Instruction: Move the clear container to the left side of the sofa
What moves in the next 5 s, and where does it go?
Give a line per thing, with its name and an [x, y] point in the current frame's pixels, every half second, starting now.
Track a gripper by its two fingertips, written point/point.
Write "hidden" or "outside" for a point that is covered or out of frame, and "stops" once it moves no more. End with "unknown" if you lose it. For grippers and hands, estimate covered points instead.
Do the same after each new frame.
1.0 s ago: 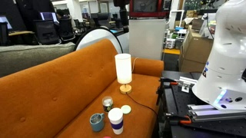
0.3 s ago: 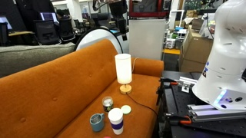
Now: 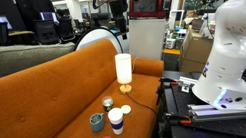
gripper: [123, 33]/[125, 39] [114, 48]/[112, 53] [106, 66]/[102, 73] [106, 65]/[102, 71] [107, 82]/[100, 89] [104, 88]/[96, 95] [106, 92]/[96, 98] [107, 100]/[96, 105] [106, 100]/[96, 105] [107, 99]/[97, 104] [106, 101]/[96, 107]

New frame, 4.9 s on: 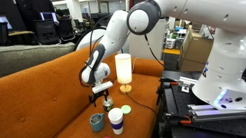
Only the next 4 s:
clear jar with dark label: [108, 104] [108, 105] [107, 105] [103, 105] [92, 102] [80, 99] [73, 118] [80, 131] [85, 135]
gripper: [106, 101]/[96, 106] [104, 105]/[97, 109] [103, 105]/[101, 106] [103, 104]/[102, 105] [97, 95]/[96, 95] [77, 98]/[76, 99] [68, 121]/[67, 123] outside outside

